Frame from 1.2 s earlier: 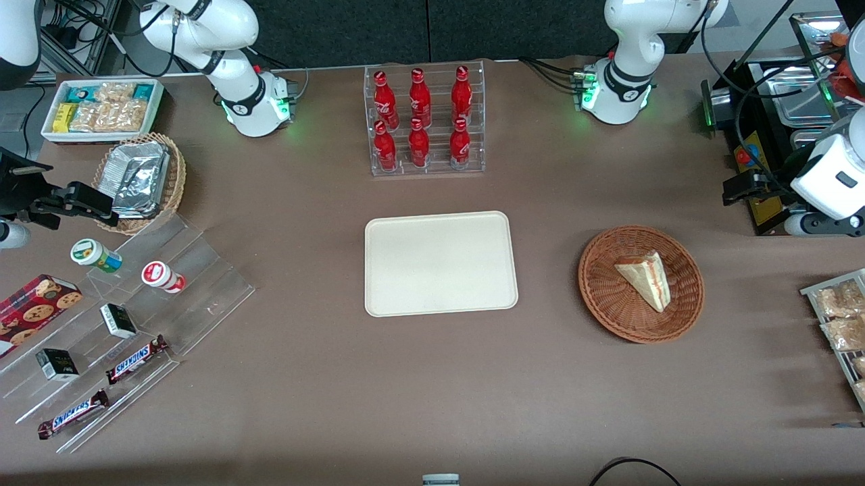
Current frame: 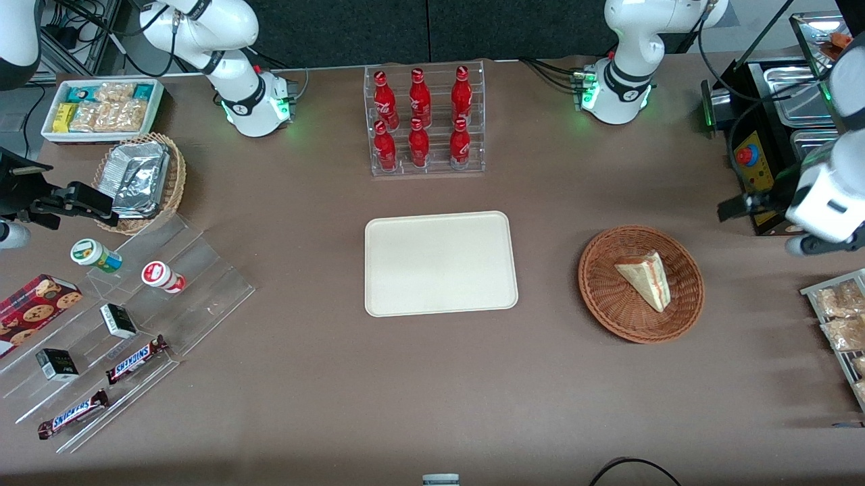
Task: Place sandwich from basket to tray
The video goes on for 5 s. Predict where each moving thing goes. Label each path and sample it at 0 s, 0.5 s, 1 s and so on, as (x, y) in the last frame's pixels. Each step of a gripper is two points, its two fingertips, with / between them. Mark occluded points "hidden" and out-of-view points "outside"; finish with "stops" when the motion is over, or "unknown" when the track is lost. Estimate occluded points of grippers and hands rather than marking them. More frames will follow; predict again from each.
triangular sandwich: (646, 278) (646, 278) (646, 278) (646, 278) (646, 278) (647, 277) (648, 275) (623, 276) (552, 280) (492, 275) (460, 266)
gripper: (720, 218)/(769, 208) (683, 260)/(719, 240) (659, 273)/(689, 252) (646, 279)/(675, 259) (637, 280)/(664, 262) (637, 278)/(657, 264) (643, 272)/(651, 266) (634, 261)/(640, 259) (551, 264)/(558, 262) (482, 262)/(488, 261) (454, 250)/(460, 250)

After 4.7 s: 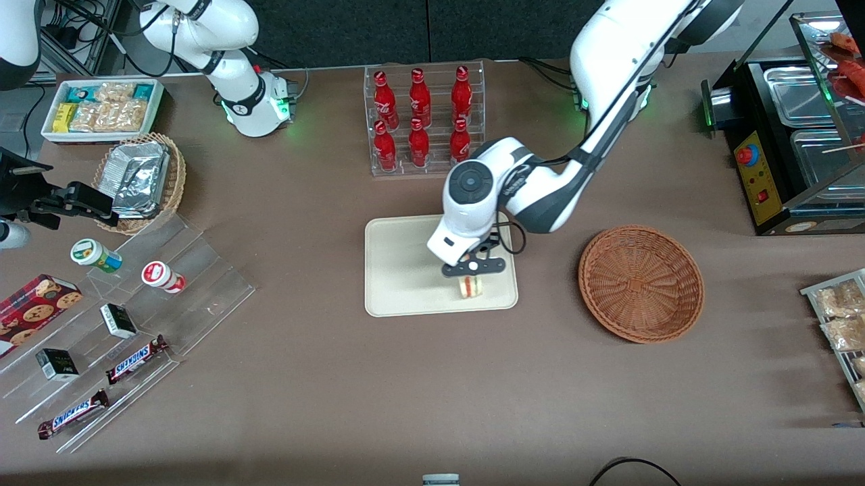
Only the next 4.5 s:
triangular sandwich: (469, 269) (452, 263) (446, 263) stops
gripper: (464, 255)/(471, 255) (448, 250)/(454, 249) (440, 248)/(446, 248) (438, 250)/(444, 250) (437, 250)/(446, 250) (425, 253)/(457, 249) (465, 256)/(506, 243) (543, 249)/(590, 236) (633, 227)/(685, 222) (716, 190)/(771, 190)

